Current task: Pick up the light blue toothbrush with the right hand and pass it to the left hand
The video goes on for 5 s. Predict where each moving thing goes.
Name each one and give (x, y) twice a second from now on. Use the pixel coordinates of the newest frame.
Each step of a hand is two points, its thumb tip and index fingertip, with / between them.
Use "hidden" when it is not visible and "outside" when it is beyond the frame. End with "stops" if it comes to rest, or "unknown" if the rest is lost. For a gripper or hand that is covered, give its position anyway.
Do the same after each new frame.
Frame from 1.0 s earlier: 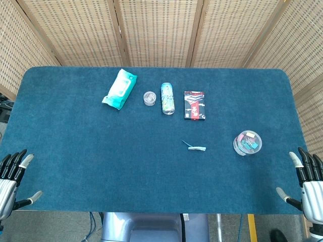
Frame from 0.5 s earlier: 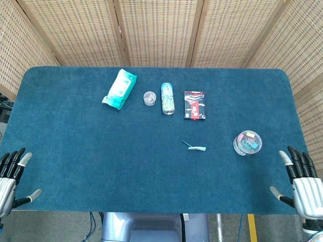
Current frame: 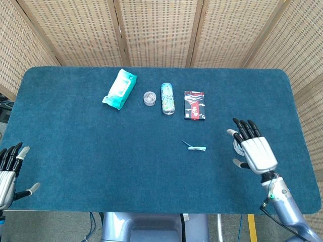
light blue toothbrush-like stick: (197, 148) (197, 148) (197, 148) (197, 148) (197, 149) (196, 150) (191, 147) (183, 143) (178, 142) (176, 144) (176, 144)
thin light blue strip: (187, 144) (187, 144) (187, 144) (187, 144) (187, 144) (186, 146) (181, 145) (173, 142) (167, 140) (165, 143) (164, 142)
left robot hand: (39, 184)/(29, 147) (40, 179)/(30, 143) (40, 180)/(30, 143) (41, 180)/(30, 144) (41, 180)/(31, 144) (41, 179)/(32, 143) (63, 168)/(60, 135) (115, 146)/(124, 121) (143, 145)/(152, 127) (156, 146)/(160, 135) (160, 147)/(164, 137)
right robot hand: (234, 160)/(228, 131) (210, 151)/(206, 135) (206, 152)/(203, 140) (204, 153)/(201, 143) (202, 152)/(200, 145) (201, 151)/(199, 146) (197, 148)/(195, 143) (190, 143)/(188, 139) (184, 143)/(183, 138) (182, 143)/(180, 139) (182, 144)/(180, 140)

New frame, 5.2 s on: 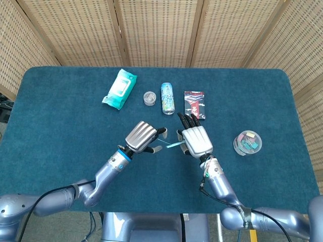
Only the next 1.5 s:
light blue toothbrush-like stick: (176, 144) (177, 144) (178, 143) (190, 139)
thin light blue strip: (164, 142) (165, 142) (166, 142) (136, 132)
left robot hand: (161, 147)/(165, 137) (163, 143)/(165, 140) (164, 143)/(165, 140) (133, 132)/(134, 130)
right robot hand: (182, 145)/(180, 140) (183, 144)/(181, 140) (183, 143)/(182, 139) (196, 139)/(194, 135)

